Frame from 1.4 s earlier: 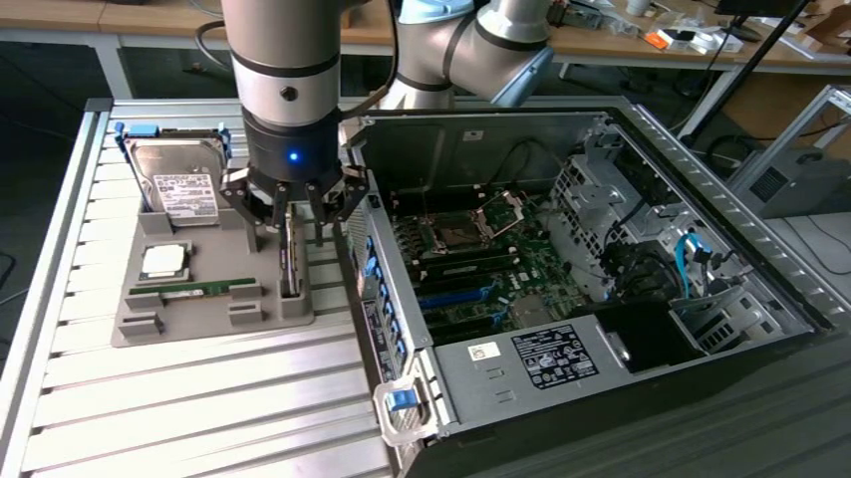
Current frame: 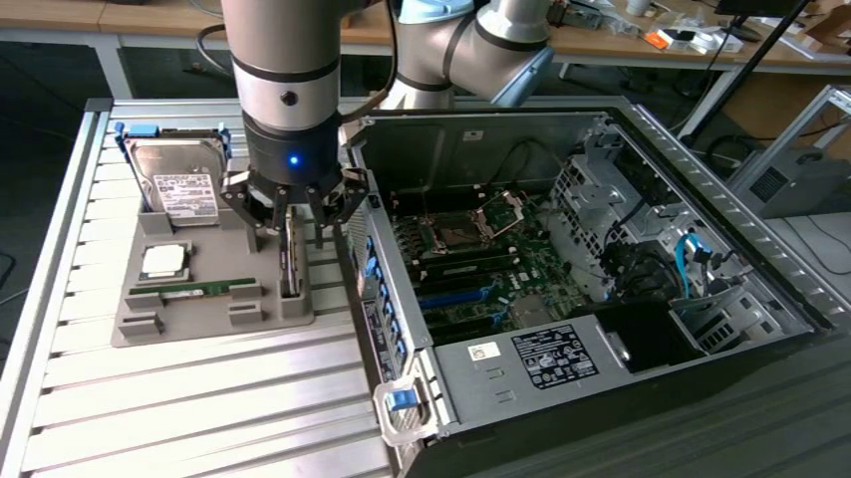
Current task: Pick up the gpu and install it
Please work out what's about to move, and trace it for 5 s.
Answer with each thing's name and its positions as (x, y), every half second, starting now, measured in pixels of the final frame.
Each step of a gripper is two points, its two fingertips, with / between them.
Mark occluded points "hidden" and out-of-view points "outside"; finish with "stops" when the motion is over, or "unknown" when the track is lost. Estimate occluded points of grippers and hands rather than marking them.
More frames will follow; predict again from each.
gripper: (316, 242)/(285, 244) (316, 243)/(285, 244) (316, 243)/(285, 245) (316, 243)/(285, 245) (316, 243)/(285, 245) (312, 244)/(282, 246) (309, 240)/(278, 242) (303, 234)/(274, 236) (301, 232)/(272, 234) stops

